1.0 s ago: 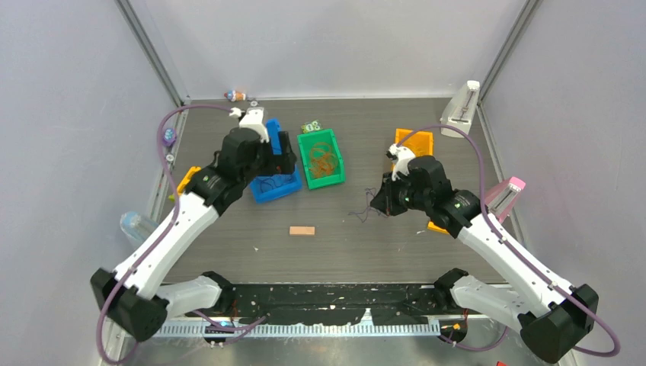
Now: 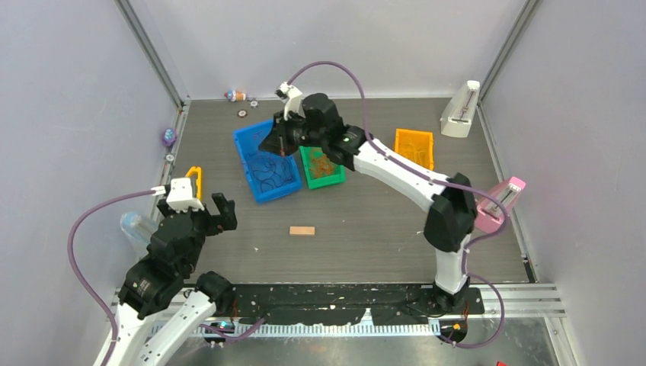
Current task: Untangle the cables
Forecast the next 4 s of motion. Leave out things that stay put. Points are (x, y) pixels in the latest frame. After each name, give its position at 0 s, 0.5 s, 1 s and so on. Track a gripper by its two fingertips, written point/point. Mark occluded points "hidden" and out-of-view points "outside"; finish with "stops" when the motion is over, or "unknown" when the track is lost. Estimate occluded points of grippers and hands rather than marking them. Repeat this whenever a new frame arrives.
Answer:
robot's left gripper: (197, 203)/(233, 199) (196, 205)/(231, 201) (199, 206)/(235, 202) (217, 209)/(250, 206) (225, 207)/(256, 202) (213, 193)/(245, 189) (209, 187)/(238, 183) (211, 180)/(240, 178) (211, 178)/(241, 176)
robot's right gripper: (259, 148)/(260, 148) (258, 143)/(259, 143) (262, 142)/(275, 139) (282, 146)/(304, 139) (366, 150)/(389, 146) (406, 178)/(435, 178) (415, 181)/(443, 181) (424, 169)/(452, 171) (420, 169)/(449, 171)

